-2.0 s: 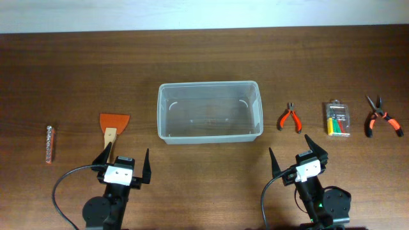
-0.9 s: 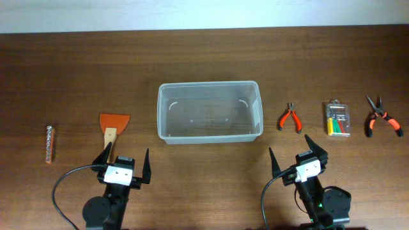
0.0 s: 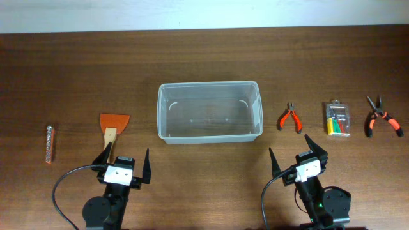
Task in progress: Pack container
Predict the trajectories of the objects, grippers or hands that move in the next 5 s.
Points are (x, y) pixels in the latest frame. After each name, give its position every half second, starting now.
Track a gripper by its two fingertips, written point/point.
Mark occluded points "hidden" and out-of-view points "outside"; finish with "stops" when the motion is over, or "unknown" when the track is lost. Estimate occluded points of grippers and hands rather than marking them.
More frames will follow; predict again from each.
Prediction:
robot's right gripper: (272, 149)/(304, 137) (279, 141)/(315, 130) (322, 132)/(365, 138) (347, 115)/(400, 118) (375, 116)/outside (404, 94)/outside outside outside (385, 102)/outside (379, 106)/outside (371, 110)/(402, 121)

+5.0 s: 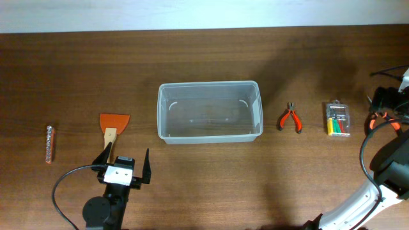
robot's right gripper: (371, 110)/(402, 121) (367, 111)/(397, 123) (369, 106)/(398, 118) (362, 112)/(390, 125) (360, 113)/(387, 125) (356, 115)/(383, 127) (356, 115)/(383, 127) (361, 116)/(379, 124) (365, 117)/(375, 122) (368, 119)/(372, 120) (369, 119)/(371, 120)

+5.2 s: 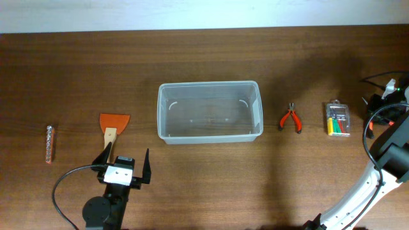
orange and black long-nose pliers: (380, 118) (398, 95) (359, 56) (266, 54) (224, 82) (215, 98) (211, 110) (213, 108) (215, 108) (216, 113) (218, 119)
robot's right gripper: (369, 120)/(370, 121) (388, 98)/(388, 98) (346, 60)/(346, 60) (251, 56)/(251, 55) (216, 87)/(216, 87) (218, 114)/(218, 114) (211, 117)/(211, 117) (214, 113)/(215, 112) (217, 115)/(217, 114) (220, 124)/(220, 123) (218, 126)/(221, 122)

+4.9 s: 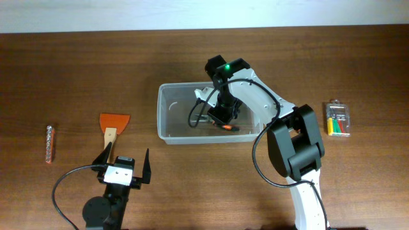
robot's right gripper: (218, 125)/(221, 122) (220, 123)/(224, 119) (225, 102)/(243, 77) (315, 76)/(354, 58) (364, 84)/(406, 84) (343, 105)/(377, 106) (332, 113)/(362, 116) (328, 116)/(357, 119) (327, 116)/(356, 119) (325, 119)/(353, 121) (325, 118)/(353, 121)

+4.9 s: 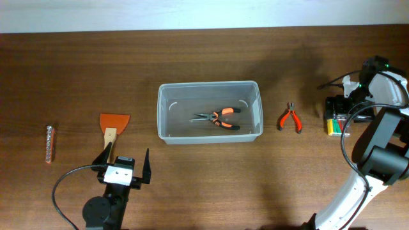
clear case of coloured screwdrivers: (337, 119) (337, 119) (337, 119) (338, 119) (339, 119) (339, 119) (341, 114) (338, 78) (295, 63) (246, 71) (230, 90)
robot's right gripper: (325, 118)/(353, 121) (324, 120)/(351, 123) (323, 121)/(351, 124) (326, 122)/(348, 124) (328, 122)/(346, 124) (328, 122)/(345, 124) (332, 116)/(348, 118) (330, 82)/(347, 82) (284, 63)/(300, 57) (238, 79)/(249, 69) (218, 97)/(227, 85)

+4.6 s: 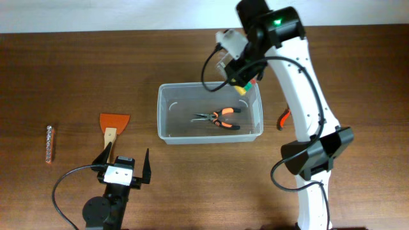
clear case of coloured screwdrivers: (236, 74) (229, 94) (223, 110) (222, 114) (221, 117) (220, 121) stops
robot's right gripper: (230, 83)/(241, 71) (219, 103)/(226, 91) (219, 121)/(226, 110) (218, 121)/(225, 109) (217, 125)/(225, 112) (216, 131)/(229, 112) (214, 107)/(230, 85) (285, 70)/(317, 56) (320, 100)/(356, 95) (300, 119)/(328, 113) (295, 119)/(321, 112)

